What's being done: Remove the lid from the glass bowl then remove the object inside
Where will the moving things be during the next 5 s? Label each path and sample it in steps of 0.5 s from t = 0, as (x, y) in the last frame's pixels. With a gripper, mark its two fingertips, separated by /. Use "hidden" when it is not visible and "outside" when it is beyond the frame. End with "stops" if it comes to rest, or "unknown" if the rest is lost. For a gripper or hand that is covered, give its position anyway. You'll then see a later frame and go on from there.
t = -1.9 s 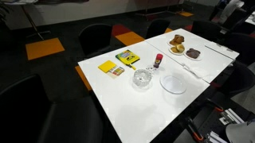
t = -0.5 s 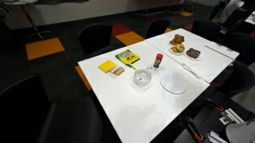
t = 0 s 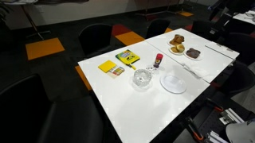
gripper: (212, 33)/(208, 37) (191, 41)/(191, 46) (182, 47)/(183, 52) (174, 48)/(175, 54) (162, 55)/(162, 63) (153, 58)/(153, 66) (145, 61)/(146, 69) (144, 62)/(144, 70) (144, 66)/(144, 74) stops

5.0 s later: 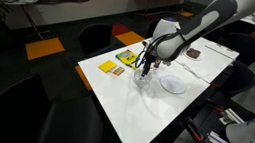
clear glass lid: (142, 76) (142, 76) (141, 75) (141, 75) (141, 72) (147, 64) (149, 61) (145, 62) (142, 64) (140, 65) (139, 65)
gripper: (144, 68)/(142, 76) (142, 71)/(142, 74) (141, 70)/(141, 72) (141, 70)/(140, 72) (140, 65)/(140, 67) (149, 56)/(148, 57) (151, 54)/(150, 55) (144, 55)/(143, 56) (141, 57)/(141, 59) (137, 56)/(136, 59) (125, 51)/(122, 57)

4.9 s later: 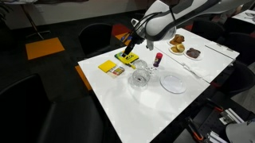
gripper: (126, 50)/(123, 56) (131, 60)/(128, 65) (139, 67)/(136, 74) (142, 66)/(140, 75) (145, 64)/(141, 73) (147, 67)/(143, 72) (147, 72)/(145, 75) (146, 73)/(143, 78) (143, 74)/(139, 80) (142, 74)/(136, 81) (139, 77)/(137, 80)

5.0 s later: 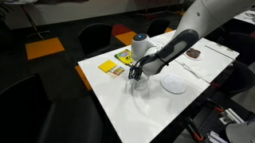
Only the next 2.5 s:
gripper: (139, 77)/(137, 80) (139, 77)/(138, 78) (136, 72)/(136, 73) (140, 66)/(140, 67) (150, 79)/(149, 80) (158, 89)/(156, 90)

